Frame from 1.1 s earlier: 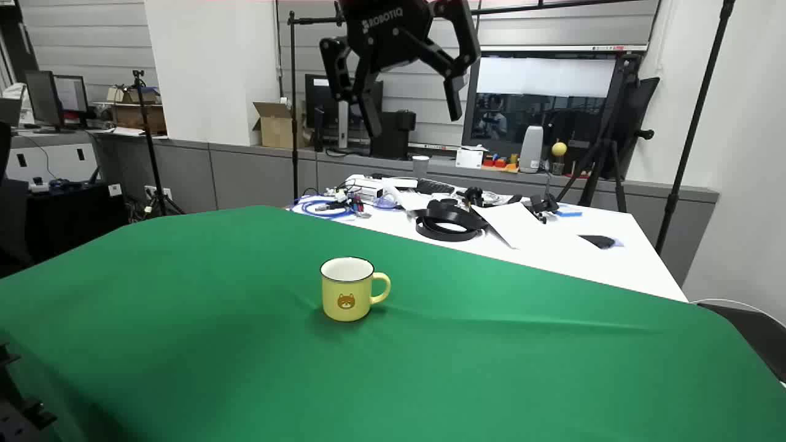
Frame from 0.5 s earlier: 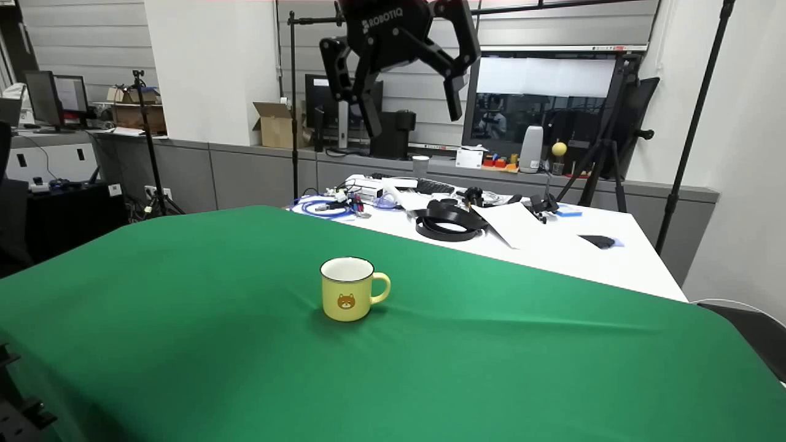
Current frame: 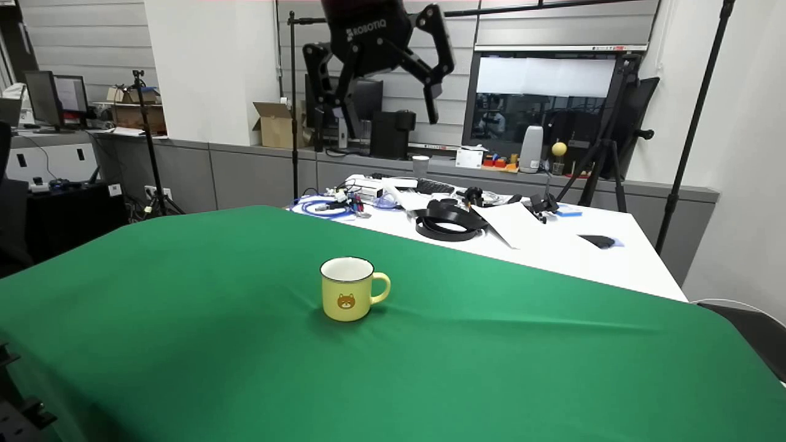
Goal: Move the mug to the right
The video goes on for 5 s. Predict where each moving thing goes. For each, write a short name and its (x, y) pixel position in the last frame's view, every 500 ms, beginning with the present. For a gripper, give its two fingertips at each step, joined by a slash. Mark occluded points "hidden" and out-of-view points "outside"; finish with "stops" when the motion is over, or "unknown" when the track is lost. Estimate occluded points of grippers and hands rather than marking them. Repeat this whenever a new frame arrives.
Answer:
yellow mug with bear print: (350, 289) (350, 289) (350, 289) (350, 289) (350, 289) (350, 289) (350, 289) (356, 291) (372, 297) (383, 304) (376, 314)
black Robotiq gripper: (356, 136)/(434, 122) (301, 175)/(375, 163) (290, 205)/(363, 192) (293, 228)/(357, 214) (302, 264)/(359, 248) (297, 280)/(353, 263) (307, 294)/(346, 276) (333, 297)/(350, 282) (345, 299)/(356, 288) (352, 303)/(360, 295) (342, 311)/(353, 303)

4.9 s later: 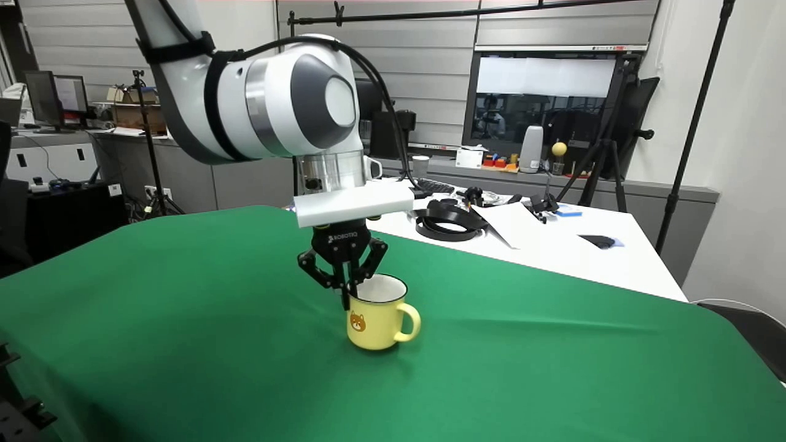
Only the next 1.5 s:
black Robotiq gripper: (346, 309)/(355, 301) (329, 316)/(349, 310) (313, 303)/(361, 293) (286, 284)/(351, 275)

